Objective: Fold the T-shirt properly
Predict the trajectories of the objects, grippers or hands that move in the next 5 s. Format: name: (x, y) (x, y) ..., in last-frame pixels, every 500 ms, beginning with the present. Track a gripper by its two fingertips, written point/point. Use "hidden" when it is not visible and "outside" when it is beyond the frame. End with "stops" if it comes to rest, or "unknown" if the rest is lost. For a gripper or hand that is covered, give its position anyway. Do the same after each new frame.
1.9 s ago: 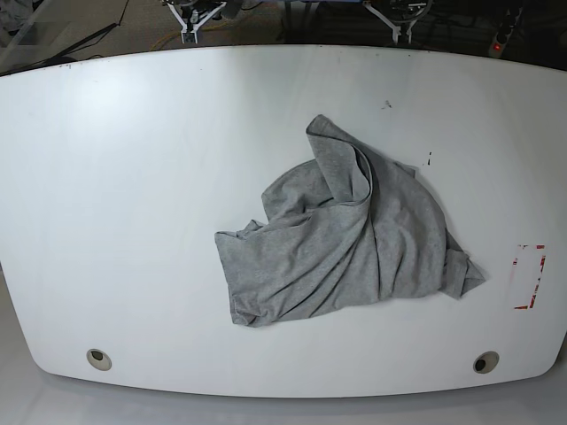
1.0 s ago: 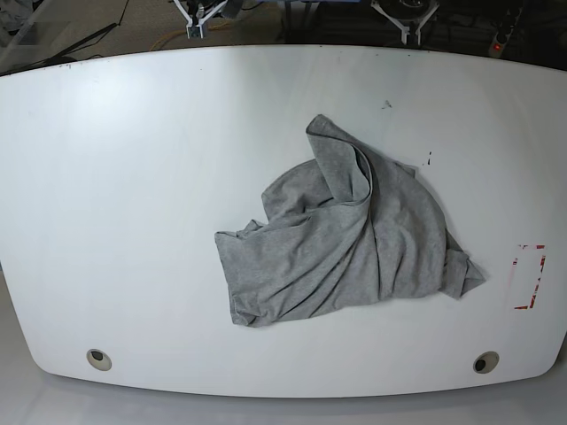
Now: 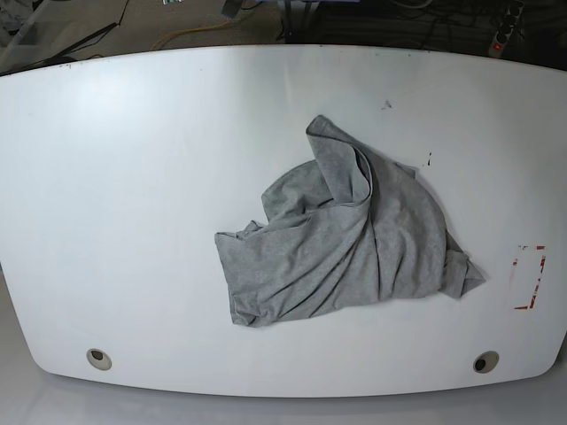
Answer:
grey T-shirt: (346, 237) (346, 237) (346, 237) (346, 237) (346, 237) (346, 237) (346, 239) (368, 225) (416, 201) (462, 184) (476, 194)
robot's left gripper: outside (472, 33)/(437, 29) (466, 97)/(417, 89) (414, 165)/(363, 150) (393, 200)/(343, 187) (374, 202)/(328, 190) (355, 199)/(354, 199) (417, 228)/(417, 228) (512, 233)/(511, 233) outside (557, 280)/(557, 280)
robot's right gripper: outside (200, 5)/(191, 7) (210, 64)/(179, 67) (209, 69)/(178, 71) (209, 82)/(179, 84) (213, 93)/(182, 96) (219, 118)/(188, 122) (227, 159)/(195, 164) (261, 186)/(230, 197) (332, 165)/(306, 182) (355, 140)/(332, 161)

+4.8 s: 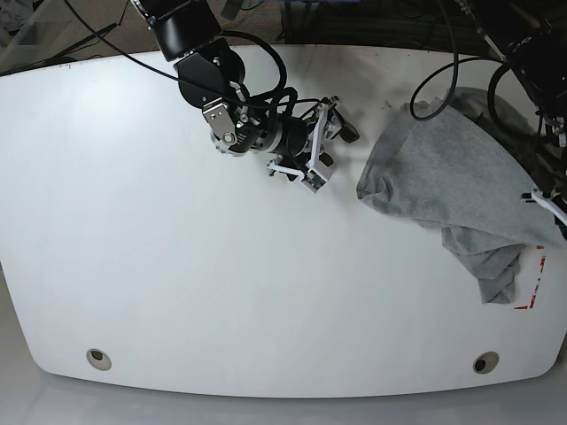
grey T-shirt: (474, 182) (478, 212) (483, 243) (487, 274) (478, 272) (471, 267) (492, 217) (489, 212) (487, 211) (483, 211) (478, 212)
robot's left gripper: outside (528, 333)/(528, 333) outside outside outside outside outside outside outside outside (528, 219)/(490, 195)
robot's right gripper: (355, 141)/(332, 161) (343, 150)/(319, 169) (314, 159)/(289, 174) (315, 160)/(289, 176) (316, 160)/(291, 176) (340, 150)/(315, 167) (377, 155)/(354, 170) (390, 162)/(367, 176) (410, 144)/(388, 162) (398, 149)/(376, 166) (394, 150)/(372, 168)

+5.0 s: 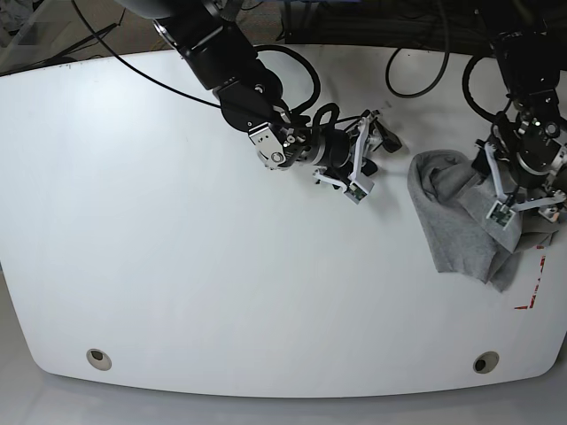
grey T-shirt: (478, 212) (484, 211) (487, 195) (486, 186) (479, 188) (471, 194) (383, 192) (335, 187) (332, 182) stops
robot's left gripper: (528, 219)/(490, 195) (481, 193)/(447, 163) (468, 170)/(438, 135) (527, 192)/(489, 170) (539, 226)/(499, 221) (493, 224)/(457, 219) (382, 227)/(349, 206) (329, 227)/(298, 198) (374, 219)/(340, 185) (409, 156)/(373, 128) (383, 118)/(349, 88)
robot's right gripper: (394, 150)/(372, 168) (388, 151)/(366, 169) (386, 153)/(364, 171) (385, 153)/(364, 171) (386, 150)/(365, 167) (357, 157)/(333, 171) (296, 178)/(269, 190) (224, 204)/(197, 206) (251, 218)/(226, 217) (259, 232)/(241, 230) (248, 226)/(248, 226)

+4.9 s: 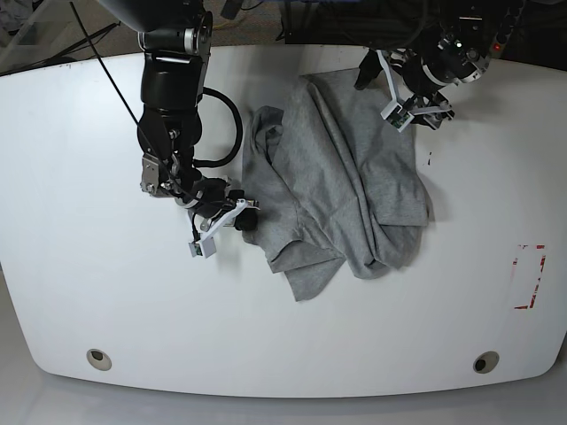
grey T-shirt: (333, 182) (333, 182) (333, 184) (337, 226) (341, 268) (346, 310) (332, 354) (359, 248) (323, 226) (306, 202) (297, 214)
robot's left gripper: (394, 123)/(360, 95) (377, 104)/(348, 72) (373, 112)/(364, 101) (417, 134)/(414, 132) (498, 236)/(494, 234) outside outside (559, 225)/(555, 224) (515, 152)/(512, 150) (513, 142)/(510, 140) (449, 255)/(446, 252)
robot's right gripper: (249, 226)/(248, 226) (248, 226)/(247, 226) (247, 226)/(246, 226) (231, 246)/(231, 246) (195, 309)/(194, 309) (158, 402)/(157, 402) outside (139, 302)/(138, 302) (147, 202)/(146, 202) (129, 164)/(128, 164) (113, 239)/(112, 240)

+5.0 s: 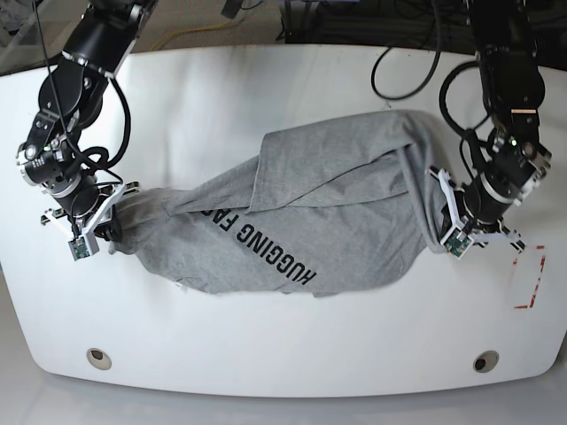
grey T-shirt: (297, 214) (270, 308) (219, 346) (262, 272) (263, 236) (266, 211) (275, 188) stops
robot's left gripper: (449, 255)/(446, 252) (453, 398)/(449, 396) outside (470, 384)/(466, 382) (476, 227)/(473, 225) (492, 176)/(489, 174) (496, 150)/(492, 146) (515, 156)/(486, 132) (520, 149)/(493, 140) (507, 118)/(484, 119) (497, 141)/(479, 146)
robot's right gripper: (113, 239)/(112, 240) (57, 346)/(56, 346) outside (26, 274)/(25, 274) (80, 169)/(79, 169) (96, 131)/(96, 131) (121, 112)/(92, 119) (131, 121)/(100, 127) (141, 137)/(110, 144) (141, 148)/(110, 155) (147, 164)/(116, 171)

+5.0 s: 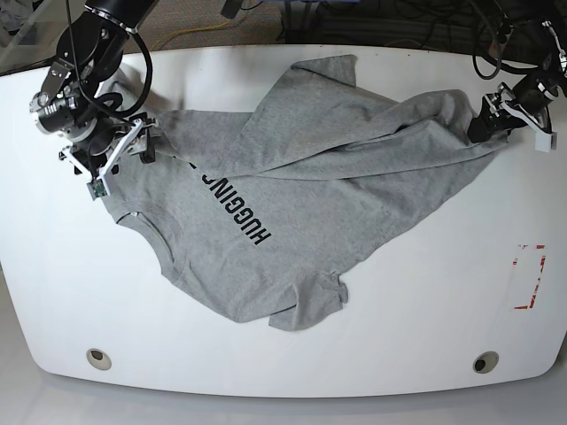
grey T-shirt: (276, 187) (276, 187) (288, 182) (295, 179) (300, 173) (292, 159) (297, 155) (297, 155) (297, 155) (295, 156) (296, 201)
robot's left gripper: (497, 141)/(479, 146) (486, 143)/(485, 143) (498, 139)/(497, 139) (501, 135)/(500, 135) (522, 135)/(522, 135) (527, 171)/(526, 171) (502, 192)/(501, 192) (501, 193)/(501, 193) (502, 193)/(501, 193) (499, 200)/(498, 200) (502, 277)/(501, 277)
robot's right gripper: (147, 164)/(116, 171) (140, 235)/(113, 235) (173, 272)/(148, 272) (200, 270)/(176, 268) (198, 264)/(197, 264) (146, 219)/(145, 219) (141, 234)/(111, 233) (161, 244)/(134, 239) (188, 224)/(160, 223) (176, 222)/(175, 222) (155, 285)/(154, 285)

